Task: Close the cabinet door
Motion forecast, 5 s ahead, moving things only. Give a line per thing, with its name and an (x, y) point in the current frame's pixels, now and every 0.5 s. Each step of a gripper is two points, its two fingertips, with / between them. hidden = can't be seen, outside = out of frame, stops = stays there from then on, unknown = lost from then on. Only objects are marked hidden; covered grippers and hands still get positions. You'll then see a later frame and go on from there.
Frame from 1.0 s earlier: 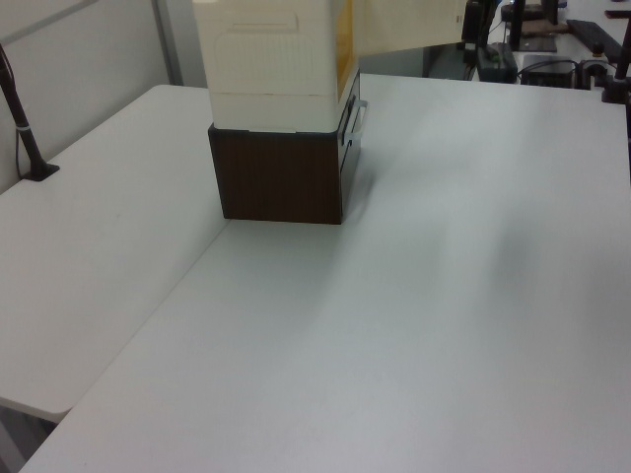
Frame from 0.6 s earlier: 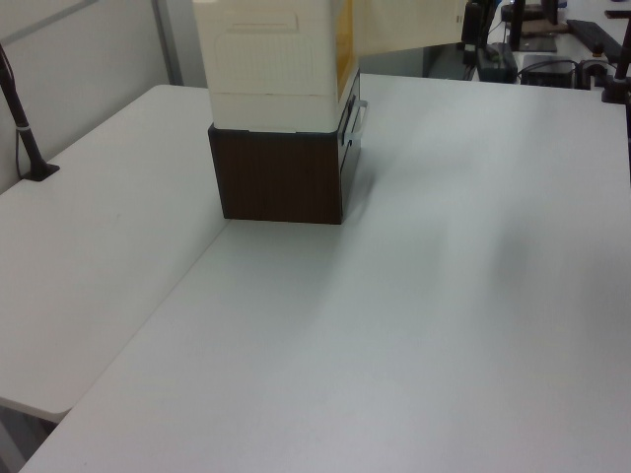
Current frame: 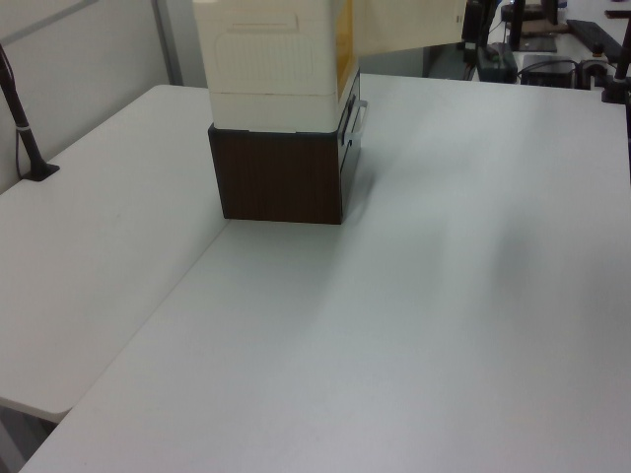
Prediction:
cream cabinet door: (411, 18) (411, 18) (411, 18) (411, 18) (411, 18) (414, 20) (413, 25) (391, 33) (361, 40) (347, 42) (347, 42)
gripper: (480, 49)/(469, 64) (460, 29)/(455, 34) outside outside outside outside outside (396, 14)/(396, 14) (371, 18)/(371, 18) (346, 20)/(346, 20) (359, 34)/(358, 34)

